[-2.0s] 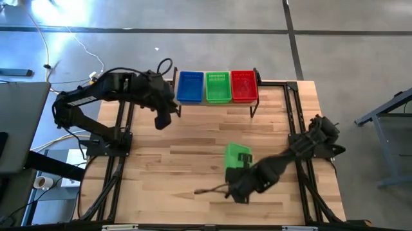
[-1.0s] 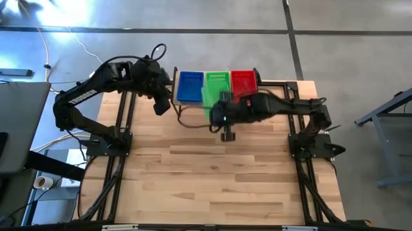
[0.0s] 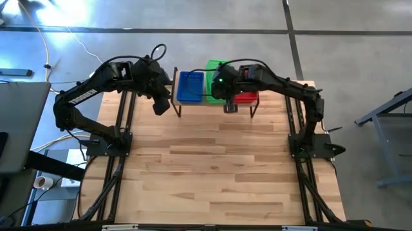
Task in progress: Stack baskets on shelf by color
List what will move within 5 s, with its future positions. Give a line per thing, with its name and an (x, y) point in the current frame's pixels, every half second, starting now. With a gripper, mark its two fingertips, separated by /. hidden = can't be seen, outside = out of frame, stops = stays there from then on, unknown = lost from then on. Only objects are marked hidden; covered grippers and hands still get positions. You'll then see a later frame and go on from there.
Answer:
green plastic basket: (219, 77) (220, 81) (219, 83) (219, 84) (219, 85) (220, 84) (220, 83) (220, 84) (219, 85) stops
robot's right gripper: (220, 93)/(220, 93) (220, 96)/(220, 96) (221, 97)/(221, 97) (222, 96)/(221, 92) (222, 99)/(222, 95) (224, 101)/(224, 97) (220, 99)/(219, 95) (220, 97)/(220, 92) (219, 99)/(219, 95) (218, 101)/(217, 98) (214, 101)/(214, 98)

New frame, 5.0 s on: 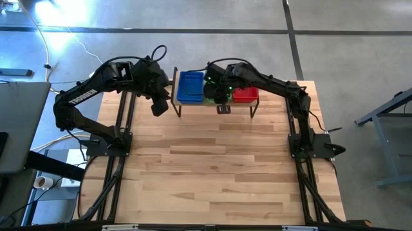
robot's left gripper: (169, 95)/(170, 98) (169, 95)/(170, 98) (168, 96)/(169, 99) (160, 99)/(161, 103) (150, 112)/(150, 115) (145, 117)/(145, 120) (156, 119)/(156, 123) (161, 124)/(161, 127) (160, 117)/(160, 120) stops
robot's right gripper: (214, 101)/(214, 98) (213, 98)/(213, 96) (216, 96)/(216, 93) (213, 95)/(213, 92) (206, 97)/(207, 95) (209, 105)/(209, 102) (234, 93)/(234, 91) (270, 89)/(271, 86) (283, 100)/(284, 98) (273, 115)/(273, 113) (271, 117)/(271, 115)

